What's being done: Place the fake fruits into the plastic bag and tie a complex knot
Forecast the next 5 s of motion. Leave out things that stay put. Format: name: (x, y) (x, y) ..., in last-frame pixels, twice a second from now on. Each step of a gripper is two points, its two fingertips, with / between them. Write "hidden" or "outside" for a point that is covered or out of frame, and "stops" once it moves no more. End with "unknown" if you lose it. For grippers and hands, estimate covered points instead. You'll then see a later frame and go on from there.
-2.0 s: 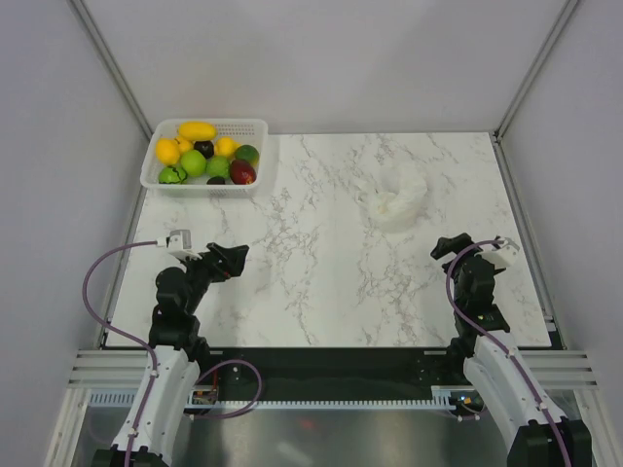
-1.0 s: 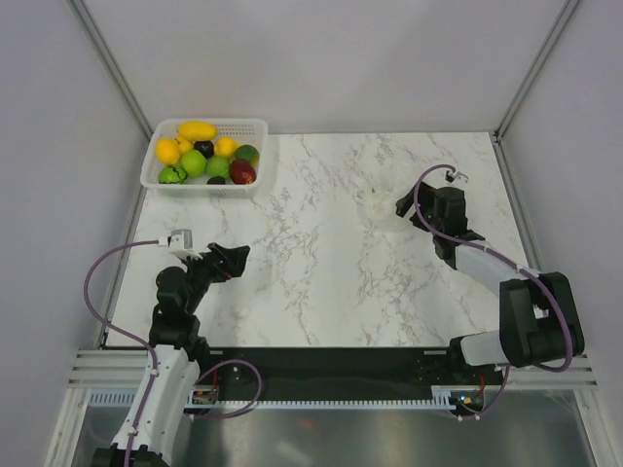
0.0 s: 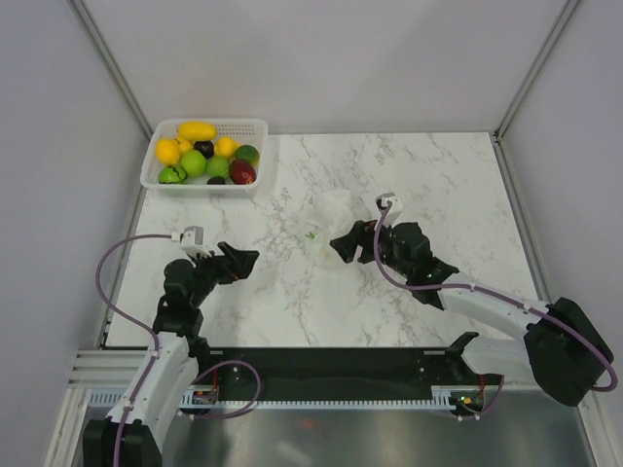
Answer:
white lemon-print plastic bag: (331, 226) (338, 234) (342, 250) (336, 264) (327, 265) (321, 267) (318, 263) (315, 246) (324, 251) (329, 269) (329, 269)
robot's left gripper: (234, 256)/(256, 252) (242, 255)/(264, 253) (246, 256)/(268, 254) (252, 258)/(274, 255) (255, 256)/(277, 253) (260, 258)/(276, 242) (272, 257)/(278, 244) (250, 234)/(250, 234) (240, 239)/(240, 239) (233, 256)/(247, 238) (230, 235)/(249, 220)
robot's right gripper: (332, 242)/(350, 237) (332, 205)/(362, 199) (345, 211)/(345, 211) (331, 228)/(331, 228) (335, 223)/(335, 223) (332, 221)/(332, 221) (329, 221)/(329, 221) (389, 218)/(389, 218) (398, 228)/(424, 238) (375, 243)/(397, 248) (361, 209)/(373, 211)

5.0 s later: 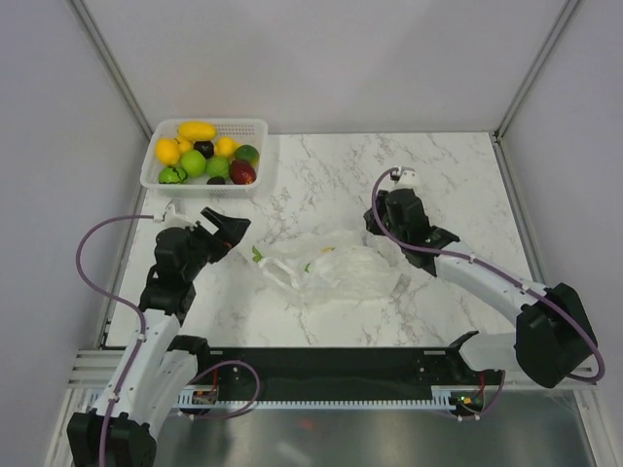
white lemon-print plastic bag: (329, 269) (329, 269) (329, 269) (321, 259) (295, 269) (297, 261) (301, 260) (312, 259) (318, 274) (319, 279) (331, 260)
robot's left gripper: (229, 236)/(247, 221) (254, 241)/(275, 229) (273, 256)/(295, 249) (277, 265)/(297, 264) (255, 232)/(282, 227) (255, 224)/(285, 216) (250, 230)/(279, 221) (255, 234)/(283, 224) (276, 224)/(302, 219) (296, 230)/(320, 228) (297, 233)/(297, 233)
robot's right gripper: (365, 214)/(371, 215) (378, 220)/(404, 237) (376, 267)/(398, 287) (363, 238)/(363, 238) (347, 242)/(365, 237) (352, 223)/(378, 223) (315, 207)/(345, 215) (357, 245)/(357, 245) (357, 251)/(357, 251) (356, 252)/(356, 252) (385, 251)/(385, 251)

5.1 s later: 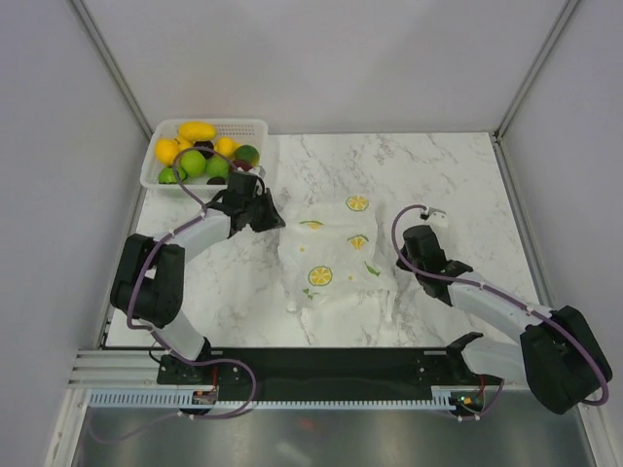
white lemon-print plastic bag: (336, 253) (346, 254) (348, 250) (351, 248) (356, 245) (353, 236) (345, 231) (341, 232) (345, 229) (354, 225) (356, 225)
robot's left gripper: (284, 224)/(284, 224) (294, 219)/(294, 219) (304, 178)/(332, 175) (260, 212)/(290, 207) (247, 234)/(276, 227) (231, 233)/(259, 222) (236, 242)/(263, 230) (227, 247)/(248, 228) (227, 246)/(249, 228) (211, 205)/(234, 184) (205, 163)/(231, 146)
robot's right gripper: (400, 253)/(404, 254) (390, 238)/(413, 241) (370, 221)/(394, 220) (336, 267)/(354, 253) (328, 276)/(342, 261) (319, 234)/(319, 234) (301, 227)/(318, 219) (297, 251)/(312, 240) (318, 233)/(318, 233) (343, 212)/(343, 212) (358, 213)/(358, 213)

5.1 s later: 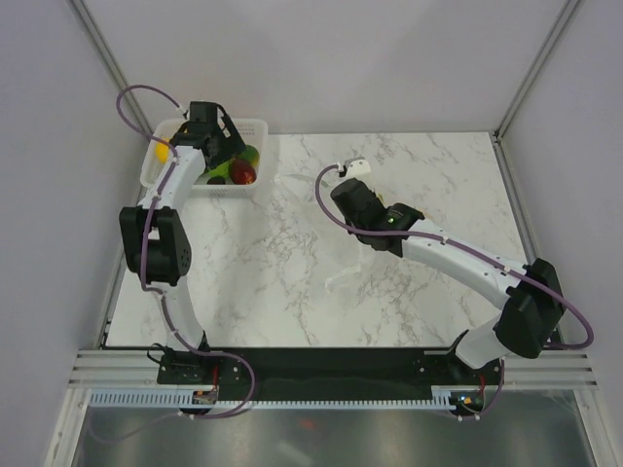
white lemon-print plastic bag: (356, 226) (356, 229) (354, 224) (350, 217) (347, 216) (345, 215) (343, 214) (343, 215) (348, 215) (354, 215) (354, 215)
dark red apple: (242, 172) (242, 173) (242, 170) (249, 182) (280, 206) (310, 220) hidden hidden hidden hidden hidden
robot's left gripper: (216, 166)/(241, 151) (231, 181)/(252, 170) (229, 175)/(248, 164) (240, 195)/(257, 184) (268, 208)/(285, 202) (302, 228)/(320, 221) (320, 218)/(337, 211) (337, 234)/(354, 228) (338, 236)/(360, 230) (297, 225)/(322, 220) (221, 171)/(248, 156)
robot's right gripper: (358, 214)/(358, 214) (357, 218)/(357, 218) (353, 217)/(353, 217) (343, 204)/(343, 204) (337, 208)/(337, 208) (337, 205)/(337, 205) (329, 202)/(329, 202) (329, 195)/(329, 195) (347, 196)/(347, 196) (362, 197)/(362, 197) (363, 201)/(363, 201)

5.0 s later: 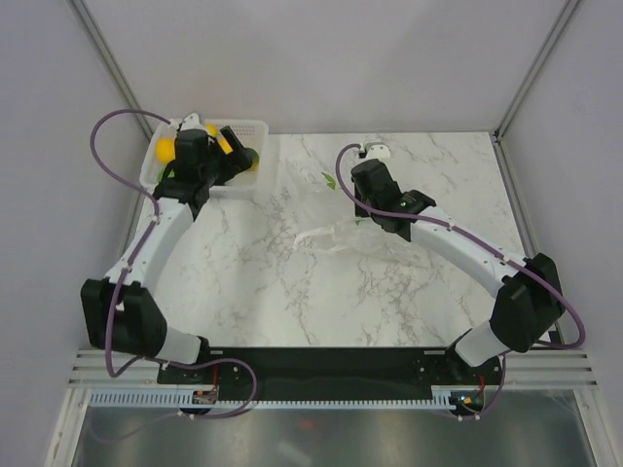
light green round fruit: hidden (219, 169) (215, 160) (227, 160) (302, 199) (328, 216) hidden hidden hidden hidden hidden
small dark avocado: (216, 182) (216, 182) (225, 181) (233, 181) hidden (233, 181) (233, 181) hidden hidden (233, 181) (232, 181)
robot's left gripper: (222, 170)/(250, 155) (204, 168)/(229, 155) (215, 178)/(233, 170) (210, 155)/(229, 144) (295, 210)/(314, 207) (323, 227)/(341, 224) (343, 236)/(368, 234) (314, 226)/(341, 225) (226, 174)/(255, 162) (218, 169)/(245, 160) (228, 188)/(243, 184)

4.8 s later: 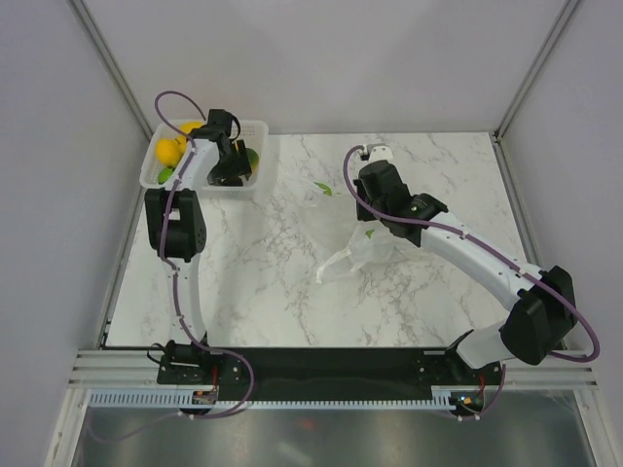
small dark avocado: (233, 181) (229, 173) (251, 179) (299, 212) (309, 218) hidden (336, 246) stops
dark green and yellow citrus: (246, 160) (246, 160) (246, 160) (246, 160) (246, 160) (246, 160) (246, 160) (246, 160) (247, 160) (247, 161) (237, 150)
robot's left gripper: (222, 186)/(246, 179) (228, 185)/(243, 180) (235, 169)/(249, 162) (293, 225)/(306, 223) (319, 223)/(332, 222) (331, 223)/(357, 222) (254, 194)/(279, 184) (223, 166)/(245, 148) (235, 161)/(255, 145) (243, 168)/(257, 156) (230, 152)/(246, 139)

